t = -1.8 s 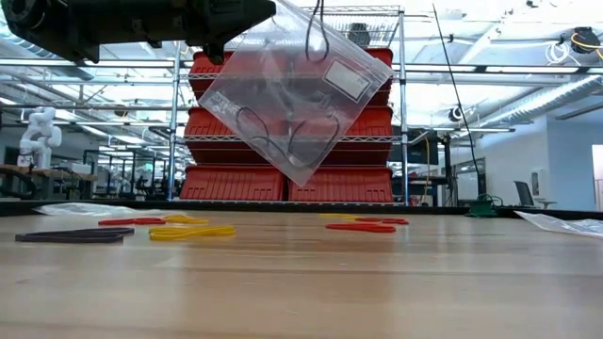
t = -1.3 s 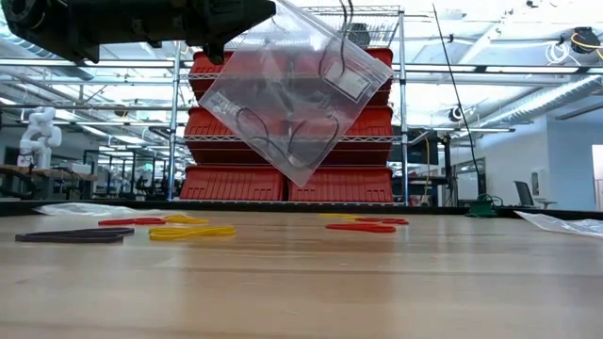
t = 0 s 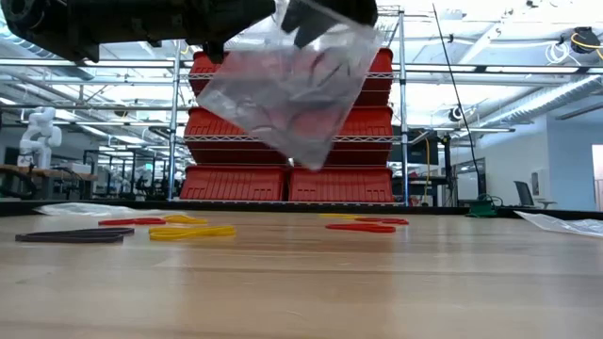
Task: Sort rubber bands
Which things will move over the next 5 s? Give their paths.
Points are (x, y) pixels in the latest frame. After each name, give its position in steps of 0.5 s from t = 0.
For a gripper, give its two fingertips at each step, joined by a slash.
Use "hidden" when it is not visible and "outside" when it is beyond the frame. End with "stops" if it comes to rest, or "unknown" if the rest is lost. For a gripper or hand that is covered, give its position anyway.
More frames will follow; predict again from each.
clear plastic zip bag: (291, 77) (266, 71) (241, 66) (219, 60) (205, 55) stops
black rubber band: (290, 121) (264, 112) (238, 103) (222, 98) hidden hidden hidden hidden hidden (197, 93) (196, 92)
black rubber band: (325, 73) hidden hidden hidden hidden hidden hidden hidden hidden (211, 92) (209, 91)
black rubber band: (74, 235) (74, 235) (74, 235) (74, 235) (75, 235) (78, 229) (87, 218) hidden hidden hidden hidden
robot's left gripper: (275, 6)/(275, 6) (269, 19)/(269, 19) (218, 1)/(218, 1) outside outside outside outside outside outside outside outside
robot's right gripper: (284, 32)/(295, 45) outside (252, 7)/(255, 38) (123, 141)/(140, 155) (61, 231)/(89, 233) (94, 245)/(95, 244) (121, 141)/(121, 141) outside outside outside outside

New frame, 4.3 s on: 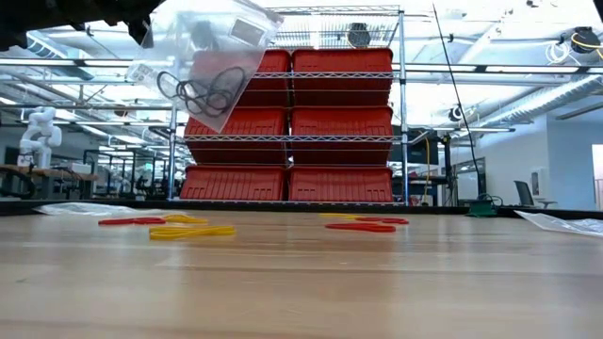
clear plastic zip bag: (205, 56) (205, 55) (204, 53) (204, 50) (205, 51) (204, 53) (203, 54) (203, 56) (204, 58) (206, 63) (208, 68)
black rubber band: (198, 93) (197, 93) (196, 91) (197, 88) (198, 88) (196, 90) (195, 92) (195, 93) (196, 95) (194, 101) (193, 106)
black rubber band: (211, 92) (210, 91) (209, 89) (210, 85) (212, 86) (208, 89) (209, 91) (210, 93) (212, 97) (210, 102) (209, 107)
black rubber band: hidden hidden hidden hidden (180, 11) (176, 16) (199, 22) (225, 29) (253, 38) (258, 30) (262, 23)
robot's right gripper: outside outside outside outside outside outside outside (246, 16)/(250, 19) (260, 26)/(260, 26) (263, 18)/(263, 18) outside

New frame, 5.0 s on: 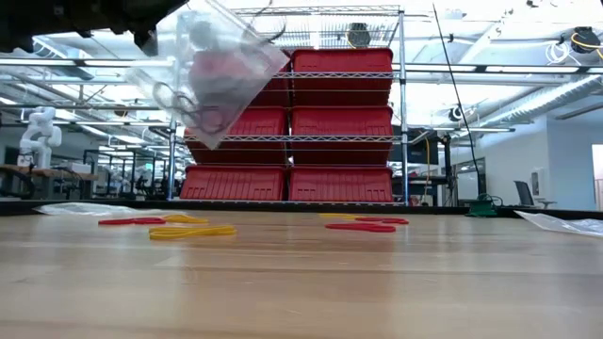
clear plastic zip bag: (208, 68) (213, 66) (214, 65) (214, 63) (213, 61) (223, 67) (232, 72) (242, 77) stops
black rubber band: (193, 106) (202, 106) (205, 104) (205, 103) (205, 101) (215, 107) (225, 113) (236, 120) stops
black rubber band: (209, 107) (216, 105) (218, 103) (218, 101) (218, 99) (226, 105) (234, 112) (242, 119) stops
black rubber band: (262, 23) (257, 10) (255, 4) (254, 2) (253, 1) (256, 5) (260, 9) (264, 13) stops
robot's left gripper: outside outside outside outside outside (202, 10)/(202, 10) (222, 13)/(222, 13) stops

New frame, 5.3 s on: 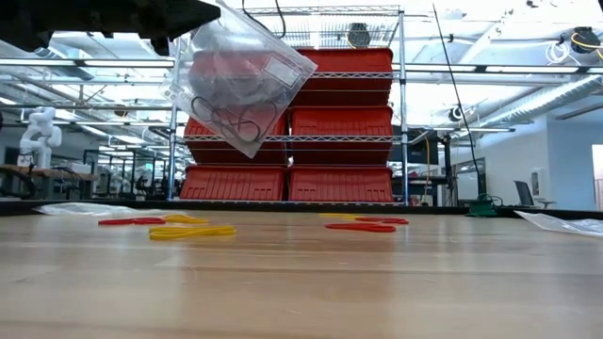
black rubber band: (264, 14) (262, 13) (263, 15) (269, 17) (267, 21) (280, 20) (309, 28) (435, 109) (438, 209) (436, 227) (418, 237)
robot's right gripper: outside outside outside outside outside (273, 6)/(273, 6) (331, 16)/(331, 16) (419, 93)/(419, 93) (477, 198)/(477, 198) (445, 211)/(444, 211) (414, 210)/(410, 209)

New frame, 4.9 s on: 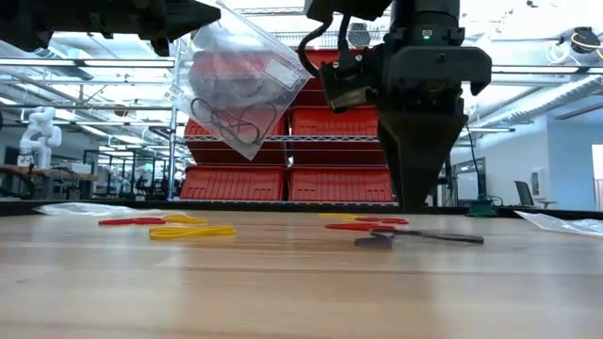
black rubber band: (418, 237) (418, 238) (419, 238) (401, 238) (373, 239) (373, 239) (373, 240) (372, 239) (365, 237) (325, 202) (299, 139)
robot's right gripper: (412, 210)/(408, 208) (436, 209)/(440, 211) (492, 237)/(488, 235) (465, 250)/(465, 250) (363, 230)/(363, 230) (401, 228)/(386, 228) (386, 210)/(356, 207) (404, 258)/(364, 244) (386, 287)/(365, 273) (351, 256)/(351, 255) (282, 127)/(282, 127)

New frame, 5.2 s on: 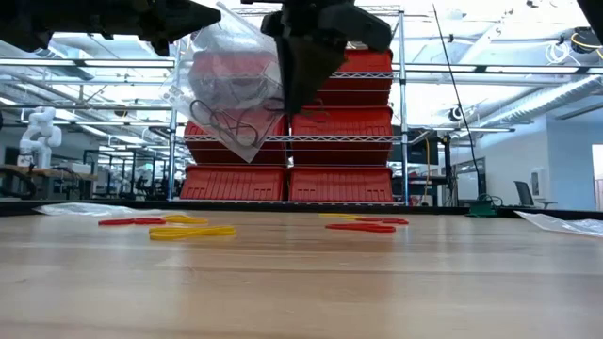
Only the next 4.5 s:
black rubber band: (240, 123) (237, 124) (239, 124) (227, 125) (235, 122) (246, 114) (246, 117) (235, 125) (233, 130) (236, 125)
black rubber band: (295, 108) (285, 64) (286, 6) (253, 31) (243, 40) (256, 85) (256, 105) (243, 114) (244, 123) (246, 119)
robot's right gripper: (290, 112)/(290, 112) (280, 65)/(280, 65) outside (247, 35)/(247, 35) (231, 41)/(234, 43) (247, 37)/(253, 44) outside/(342, 2) (370, 16)/(370, 20) (341, 82)/(345, 92) (321, 86)/(327, 98)

